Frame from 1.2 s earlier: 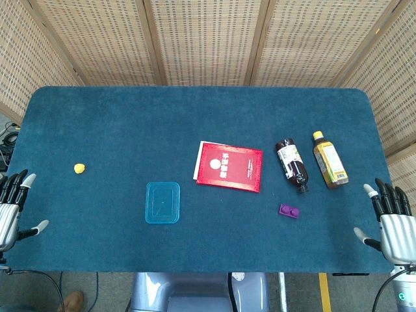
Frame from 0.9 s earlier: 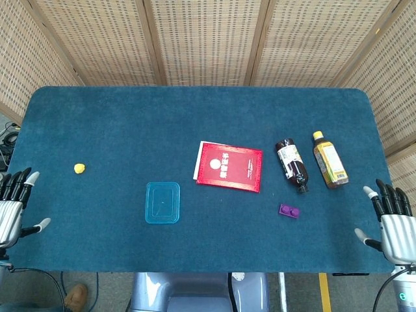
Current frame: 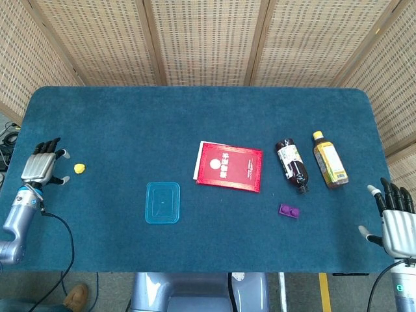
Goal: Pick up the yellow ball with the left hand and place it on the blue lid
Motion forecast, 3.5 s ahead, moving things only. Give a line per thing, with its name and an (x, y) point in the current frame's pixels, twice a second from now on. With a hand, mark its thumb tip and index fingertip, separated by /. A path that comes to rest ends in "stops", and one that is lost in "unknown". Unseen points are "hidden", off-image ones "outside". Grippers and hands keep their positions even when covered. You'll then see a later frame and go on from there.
yellow ball: (79, 168) (79, 168) (79, 168) (78, 167) (100, 167) (143, 193) (156, 201) (160, 200)
left robot hand: (68, 178)/(68, 157) (74, 176)/(74, 158) (77, 175)/(77, 161) (78, 173)/(77, 161) (99, 174)/(101, 161) (139, 199)/(145, 187) (152, 207)/(158, 194) (150, 206)/(162, 180)

